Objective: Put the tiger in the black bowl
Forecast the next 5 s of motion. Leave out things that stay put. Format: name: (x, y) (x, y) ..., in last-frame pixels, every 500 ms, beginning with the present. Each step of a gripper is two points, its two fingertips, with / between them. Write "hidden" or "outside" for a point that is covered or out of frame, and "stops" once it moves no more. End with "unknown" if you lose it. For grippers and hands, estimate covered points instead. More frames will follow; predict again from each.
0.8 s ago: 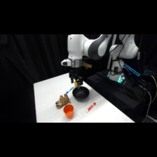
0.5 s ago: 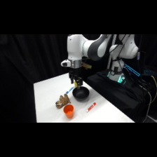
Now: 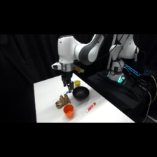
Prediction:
brown plush tiger: (63, 101) (63, 101) (63, 101) (63, 101) (60, 98) (58, 95) (60, 92) (69, 90) (78, 88) (82, 89) (82, 91)
black robot gripper: (70, 92)/(65, 86) (67, 99)/(63, 93) (65, 103)/(62, 97) (64, 106)/(61, 100) (62, 102)/(60, 97) (59, 99)/(58, 95) (61, 95)/(60, 92) (71, 93)/(69, 90) (80, 91)/(78, 88) (84, 88)/(81, 84) (83, 85)/(79, 81)

